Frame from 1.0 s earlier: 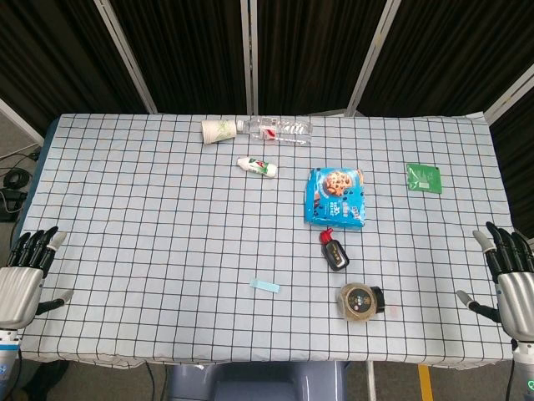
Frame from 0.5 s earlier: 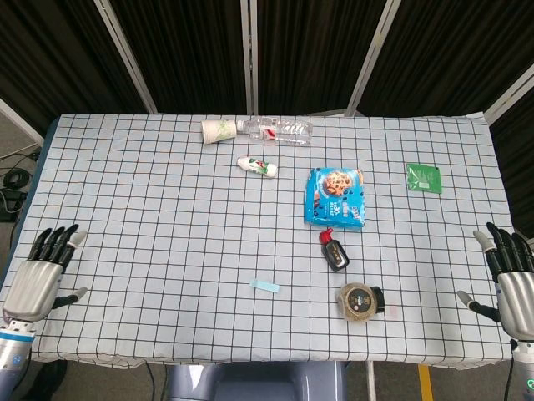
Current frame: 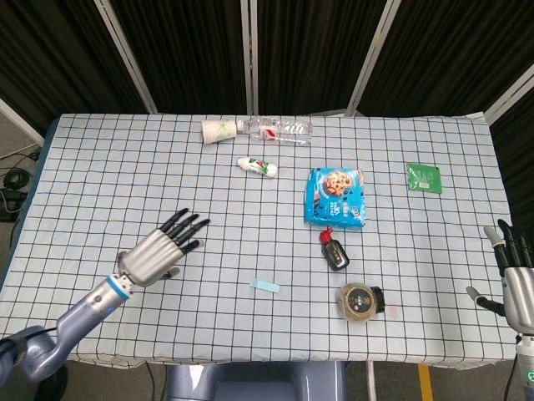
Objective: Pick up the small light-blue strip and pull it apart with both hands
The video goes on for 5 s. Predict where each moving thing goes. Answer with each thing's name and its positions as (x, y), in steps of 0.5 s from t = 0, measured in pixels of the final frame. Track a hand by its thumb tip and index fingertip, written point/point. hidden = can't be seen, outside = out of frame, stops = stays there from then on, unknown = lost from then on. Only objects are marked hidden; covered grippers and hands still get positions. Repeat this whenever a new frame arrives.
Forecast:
light-blue paper strip: (264, 286) (264, 286) (264, 286) (265, 286) (265, 284) (263, 270) (263, 235) (276, 201) (275, 200) (277, 206) (279, 207)
left robot hand: (178, 270)/(202, 242) (255, 282)/(268, 274) (262, 285)/(271, 281) (262, 285)/(270, 283) (264, 284)/(269, 283) (260, 270)/(265, 267) (255, 234)/(260, 230) (266, 201)/(269, 196) (269, 200)/(273, 195) (271, 204)/(275, 199) (273, 205)/(277, 200)
right robot hand: (468, 288)/(486, 227) (478, 285)/(500, 225) (485, 284)/(510, 224) (486, 283)/(513, 223) (486, 284)/(512, 223) (477, 283)/(499, 222) (425, 272)/(432, 217) (333, 259)/(327, 221) (300, 244)/(297, 209) (294, 232)/(294, 200) (292, 224)/(293, 200)

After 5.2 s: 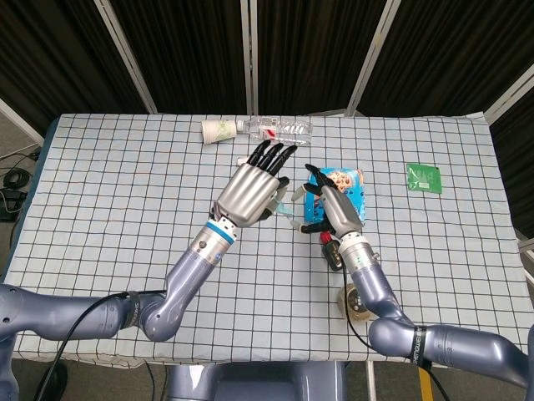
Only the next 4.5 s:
light-blue paper strip: (280, 208) (279, 206) (285, 209) (287, 208) (289, 208) (290, 208) (290, 208) (286, 197) (266, 183) (195, 222)
pink paper strip: hidden hidden hidden hidden hidden hidden hidden hidden (325, 219) (309, 241)
left robot hand: (274, 206)/(278, 200) (275, 205)/(278, 200) (278, 206)/(282, 201) (281, 205)/(285, 201) (284, 205)/(288, 200) (287, 205)/(290, 200) (287, 205)/(290, 200) (280, 197)/(283, 192) (256, 188)/(258, 183) (199, 229)/(209, 183)
right robot hand: (291, 221)/(293, 200) (295, 219)/(297, 202) (295, 218)/(297, 204) (294, 218)/(296, 205) (294, 217)/(295, 206) (294, 217)/(296, 207) (296, 218)/(297, 210) (309, 217)/(310, 212) (329, 220)/(330, 215) (330, 250)/(330, 202)

